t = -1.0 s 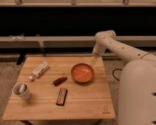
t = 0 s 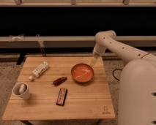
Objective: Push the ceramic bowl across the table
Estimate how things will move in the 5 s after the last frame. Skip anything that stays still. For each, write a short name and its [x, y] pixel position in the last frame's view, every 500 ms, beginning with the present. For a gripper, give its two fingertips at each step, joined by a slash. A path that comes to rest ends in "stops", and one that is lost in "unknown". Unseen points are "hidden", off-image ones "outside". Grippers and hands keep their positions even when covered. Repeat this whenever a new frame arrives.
robot's right gripper: [91, 66]/[95, 55] [91, 66]/[95, 55] [91, 66]/[95, 55] [91, 66]/[95, 55] [87, 69]/[90, 58] [80, 73]/[83, 61] [78, 77]/[80, 66] [77, 82]/[80, 70] [78, 80]/[81, 68] stops

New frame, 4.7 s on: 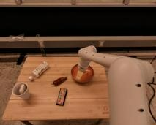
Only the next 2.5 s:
orange ceramic bowl: [82, 73] [81, 75] [80, 78] [80, 82] [79, 85] [79, 88]
robot's right gripper: [78, 80]/[81, 69] [77, 81]/[80, 70] [76, 86]/[79, 73] [76, 90]/[78, 77] [79, 94]/[81, 80] [83, 98]/[84, 84]

